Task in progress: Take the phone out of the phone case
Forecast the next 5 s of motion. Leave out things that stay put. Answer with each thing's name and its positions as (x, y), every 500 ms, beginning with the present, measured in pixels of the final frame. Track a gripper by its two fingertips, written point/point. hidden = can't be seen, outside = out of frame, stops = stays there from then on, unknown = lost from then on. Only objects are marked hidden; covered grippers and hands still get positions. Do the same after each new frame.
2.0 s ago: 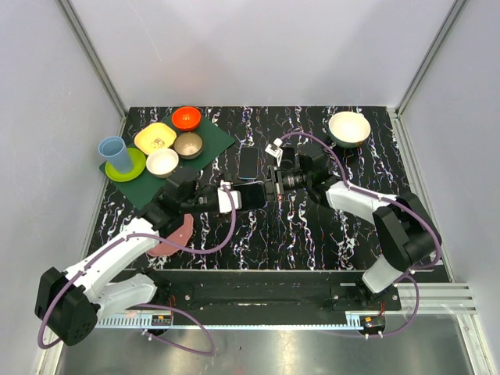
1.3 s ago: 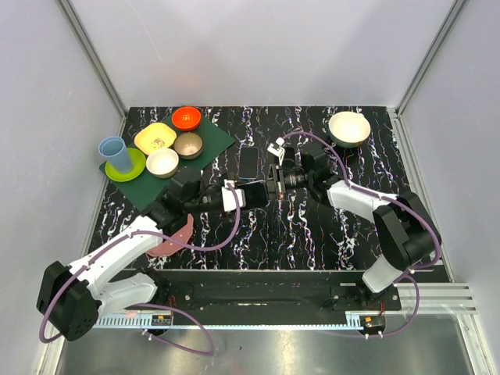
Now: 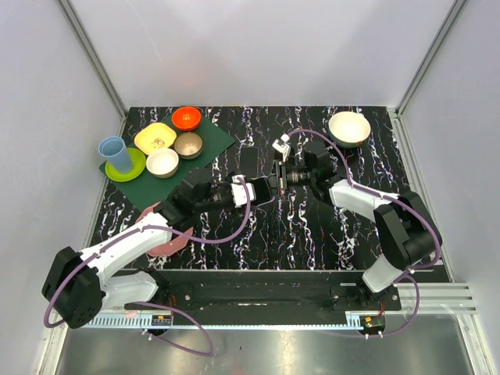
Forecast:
black phone: (252, 193) (251, 193) (250, 193) (246, 191) (241, 189) (238, 186) (235, 195) (232, 208) (238, 211) (244, 210) (244, 210)
lavender phone case: (252, 194) (253, 195) (253, 196) (253, 196) (256, 188) (270, 166) (290, 146) (298, 140) stops
robot's left gripper: (252, 184)/(257, 205) (254, 185)/(258, 206) (252, 183)/(257, 204) (250, 182)/(255, 202) (245, 180)/(251, 198) (236, 176)/(246, 190) (229, 185)/(245, 191) (223, 203)/(240, 203) (233, 207)/(250, 207) (236, 206)/(254, 205) (237, 206)/(254, 205)
robot's right gripper: (254, 194)/(255, 194) (256, 196)/(257, 196) (257, 196)/(257, 195) (257, 195)/(258, 194) (258, 189)/(260, 188) (279, 165)/(281, 165) (297, 147)/(298, 147) (305, 141)/(307, 140) stops

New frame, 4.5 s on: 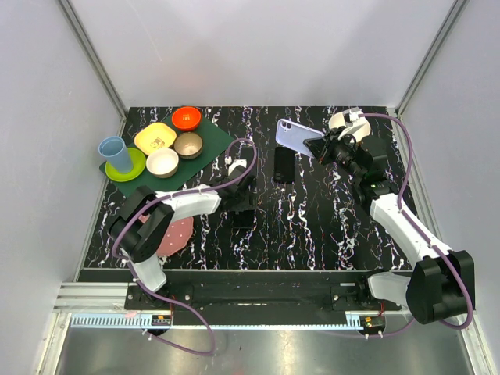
lavender phone case: (299, 139) (299, 139) (299, 139) (299, 139) (299, 139) (299, 139) (297, 140) (293, 145) (289, 165) (284, 190) (277, 206)
robot's left gripper: (236, 206)/(254, 205) (237, 206)/(254, 205) (236, 206)/(256, 206) (237, 206)/(257, 206) (234, 205)/(258, 206) (230, 205)/(255, 207) (224, 187)/(250, 189) (220, 150)/(246, 162) (238, 148)/(255, 173) (258, 173)/(265, 201) (268, 190)/(271, 207)
robot's right gripper: (306, 140)/(308, 140) (306, 140)/(308, 140) (305, 141)/(307, 141) (305, 141)/(307, 141) (305, 141)/(307, 141) (305, 141)/(307, 141) (304, 142)/(306, 141) (300, 142)/(302, 141) (298, 165)/(299, 163) (290, 193)/(290, 191) (284, 204)/(285, 202)

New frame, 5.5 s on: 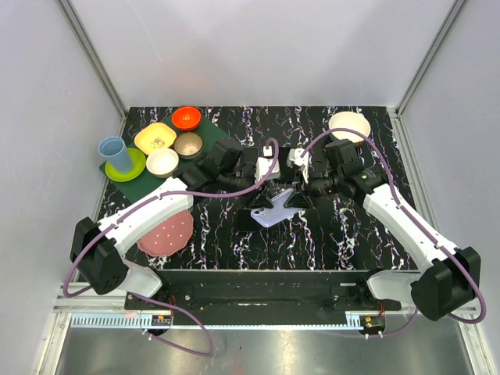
lavender phone case: (277, 208) (278, 209) (278, 202) (275, 195) (275, 192) (276, 189) (278, 187) (278, 187) (279, 188) (280, 190) (283, 201)
robot's left gripper: (273, 200)/(274, 206) (275, 205)/(275, 205) (275, 203)/(275, 204) (269, 190)/(269, 191) (268, 188)/(268, 188) (271, 188)/(271, 188) (271, 186)/(271, 186) (272, 185)/(272, 185) (267, 184)/(276, 183) (257, 174)/(272, 174) (219, 152)/(237, 152)
robot's right gripper: (284, 206)/(285, 203) (285, 207)/(286, 205) (287, 203)/(295, 182) (294, 183)/(309, 165) (290, 182)/(296, 179) (287, 187)/(291, 186) (287, 187)/(292, 185) (288, 188)/(288, 187) (288, 189)/(288, 189) (288, 191)/(288, 191) (293, 207)/(293, 207)

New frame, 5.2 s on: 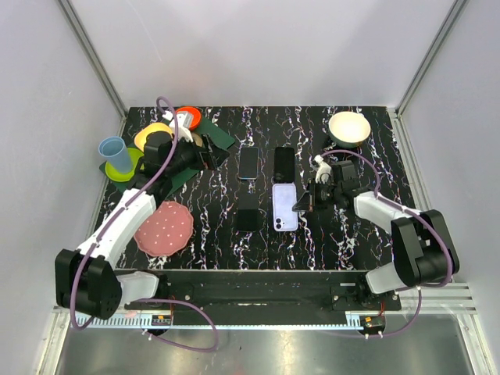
robot's left gripper: (208, 151)/(228, 153) (199, 150)/(221, 152) (198, 151)/(220, 153) (199, 152)/(220, 154) (200, 152)/(220, 154) (199, 152)/(220, 154) (199, 152)/(220, 154) (191, 148)/(215, 151) (157, 146)/(186, 152) (134, 153)/(165, 159) (131, 153)/(163, 160)
robot's right gripper: (295, 209)/(295, 209) (296, 215)/(296, 215) (296, 218)/(296, 218) (295, 216)/(297, 216) (294, 213)/(298, 214) (294, 211)/(299, 212) (297, 204)/(302, 205) (289, 188)/(299, 187) (301, 159)/(326, 151) (357, 141)/(394, 138) (375, 147)/(415, 146)

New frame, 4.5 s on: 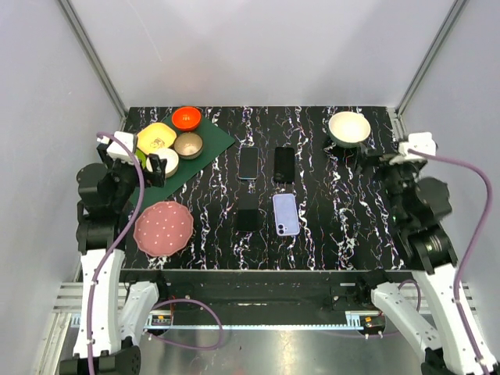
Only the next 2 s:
robot's right gripper: (359, 142)/(397, 139) (375, 147)/(414, 147) stops

